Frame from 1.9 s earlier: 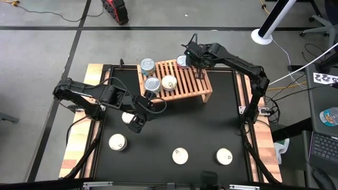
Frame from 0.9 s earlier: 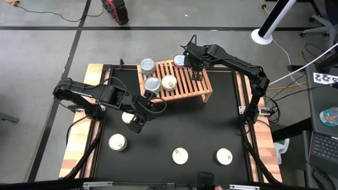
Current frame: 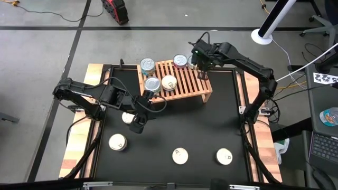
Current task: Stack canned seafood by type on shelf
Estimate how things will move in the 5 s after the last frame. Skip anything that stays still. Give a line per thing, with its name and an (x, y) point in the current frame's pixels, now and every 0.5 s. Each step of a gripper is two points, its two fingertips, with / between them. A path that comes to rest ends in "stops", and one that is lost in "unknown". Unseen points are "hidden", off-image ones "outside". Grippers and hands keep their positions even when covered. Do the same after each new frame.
pull-tab can with pink and blue label: (128, 117) (128, 117) (128, 117) (128, 117) hidden hidden hidden hidden hidden hidden (152, 134)
left gripper: (156, 118)/(152, 107) (156, 118)/(152, 107) (148, 119)/(145, 108) (136, 121)/(137, 109) (131, 124)/(134, 111) (130, 125)/(134, 112) (130, 125)/(134, 113) (130, 125)/(134, 113) (133, 126)/(137, 114) (137, 128)/(142, 116) (151, 137)/(155, 128)
right gripper: (197, 57)/(194, 70) (195, 71)/(193, 83) (190, 91)/(190, 103) (185, 96)/(187, 108) (184, 97)/(186, 109) (183, 101)/(184, 113) (180, 104)/(182, 117) (178, 107)/(180, 119) (176, 110)/(178, 121) (173, 112)/(175, 123) (172, 116)/(174, 126)

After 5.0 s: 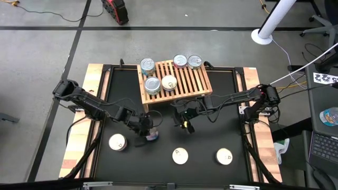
pull-tab can with pink and blue label: (152, 134) (161, 135) (163, 131) (167, 128) (168, 128) (169, 126) (169, 122) (169, 117) (169, 110) (170, 91) (169, 80)
left gripper: (151, 137)/(155, 128) (158, 137)/(162, 131) (161, 132)/(163, 128) (165, 129)/(166, 126) (166, 128)/(167, 125) (166, 127)/(167, 124) (164, 125)/(165, 121) (161, 124)/(163, 119) (157, 122)/(159, 116) (149, 116)/(151, 109) (148, 116)/(151, 109)
right gripper: (172, 116)/(174, 126) (169, 119)/(174, 129) (167, 123)/(173, 133) (165, 126)/(172, 134) (164, 125)/(172, 134) (165, 124)/(171, 131) (164, 120)/(170, 127) (164, 116)/(169, 123) (164, 109)/(169, 115) (166, 90)/(169, 97) (166, 77)/(168, 86)

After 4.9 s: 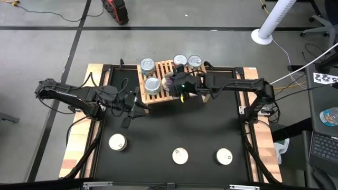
left gripper: (148, 116)/(151, 109) (148, 116)/(151, 109) (148, 116)/(151, 109) (148, 116)/(151, 109) (148, 116)/(151, 109) (148, 116)/(151, 109) (149, 117)/(151, 110) (161, 132)/(163, 127) (169, 154)/(174, 146) (174, 161)/(180, 150) (177, 161)/(182, 150)
right gripper: (166, 78)/(168, 87) (166, 75)/(167, 84) (166, 75)/(167, 84) (167, 75)/(168, 85) (167, 75)/(168, 86) (168, 75)/(169, 88) (170, 83)/(171, 95) (172, 109)/(174, 119) (178, 136)/(180, 146) (182, 151)/(185, 161) (182, 153)/(186, 163)

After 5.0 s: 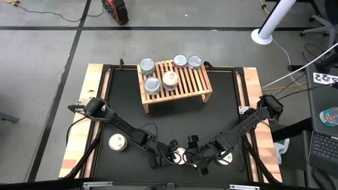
pull-tab can with blue label: (180, 156) (180, 151) (179, 149) (179, 146) (179, 144) (179, 144) (180, 143) (179, 142) (179, 142) (180, 139) (181, 122)
left gripper: (177, 161)/(182, 150) (177, 157)/(182, 146) (178, 154)/(182, 143) (179, 151)/(182, 141) (179, 148)/(182, 140) (180, 146)/(183, 139) (180, 146)/(183, 139) (180, 145)/(182, 138) (179, 146)/(182, 137) (176, 148)/(179, 136) (169, 144)/(171, 134)
right gripper: (182, 153)/(186, 163) (182, 153)/(186, 163) (182, 150)/(185, 161) (183, 148)/(185, 159) (182, 145)/(184, 156) (181, 143)/(181, 153) (179, 141)/(178, 150) (177, 139)/(176, 148) (177, 139)/(176, 147) (178, 136)/(176, 143) (182, 120)/(177, 127)

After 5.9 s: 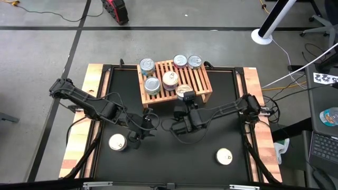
pull-tab can with blue label: (184, 92) (195, 86) (191, 84) (186, 82) stops
left gripper: (155, 136)/(157, 129) (155, 136)/(157, 129) (155, 136)/(157, 129) (155, 136)/(157, 129) (155, 136)/(157, 129) (155, 136)/(157, 129) (154, 138)/(156, 131) (138, 144)/(134, 134) (130, 145)/(121, 137) (125, 145)/(112, 139) (125, 144)/(113, 139)
right gripper: (190, 92)/(178, 97) (199, 84)/(189, 91) (193, 81)/(185, 90) (187, 79)/(182, 89) (187, 79)/(181, 89) (186, 79)/(180, 90) (187, 79)/(180, 92) (175, 110)/(174, 121) (163, 126)/(164, 137) (153, 136)/(155, 148) (151, 137)/(154, 149)

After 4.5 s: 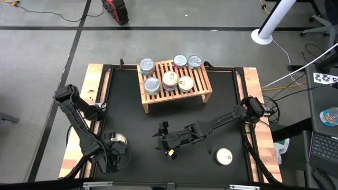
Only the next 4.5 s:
pull-tab can with blue label: (118, 142) (119, 141) (119, 140) (122, 140) (127, 140) (134, 140) (140, 140) (142, 141) (143, 143) (144, 144)
left gripper: (125, 145)/(112, 139) (125, 144)/(113, 139) (126, 143)/(113, 138) (128, 143)/(116, 138) (133, 144)/(121, 138) (138, 145)/(128, 138) (144, 146)/(136, 137) (146, 147)/(137, 138) stops
right gripper: (153, 136)/(155, 148) (151, 137)/(154, 149) (150, 138)/(153, 150) (145, 139)/(149, 149) (141, 140)/(145, 149) (140, 140)/(144, 148) (141, 139)/(145, 148) (142, 140)/(145, 148) stops

